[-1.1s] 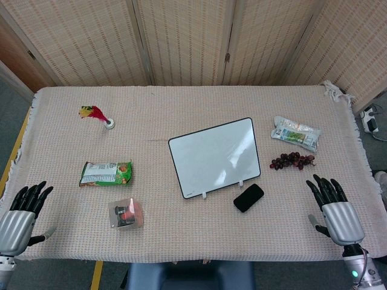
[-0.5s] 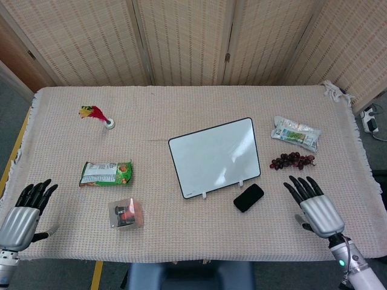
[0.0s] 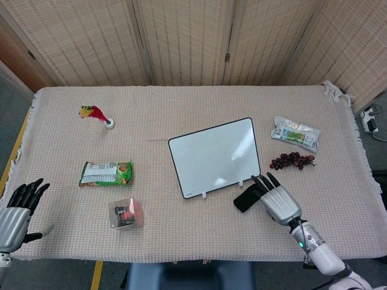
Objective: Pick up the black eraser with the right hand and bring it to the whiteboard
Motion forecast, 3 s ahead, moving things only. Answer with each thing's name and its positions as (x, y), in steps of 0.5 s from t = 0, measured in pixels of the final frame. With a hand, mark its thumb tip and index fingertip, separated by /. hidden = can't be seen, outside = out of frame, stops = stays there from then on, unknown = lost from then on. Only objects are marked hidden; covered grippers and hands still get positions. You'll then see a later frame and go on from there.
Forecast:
black eraser: (249, 198) (249, 198) (249, 198) (249, 197) (245, 189) (235, 169) (223, 160)
left robot hand: (54, 225)/(50, 184) (51, 224)/(45, 183) (50, 224)/(43, 182) stops
right robot hand: (265, 208)/(254, 191) (251, 205)/(243, 191) (247, 205)/(240, 191) (245, 205)/(238, 190) (242, 197)/(236, 182) (234, 177)/(228, 163) (223, 168)/(216, 153)

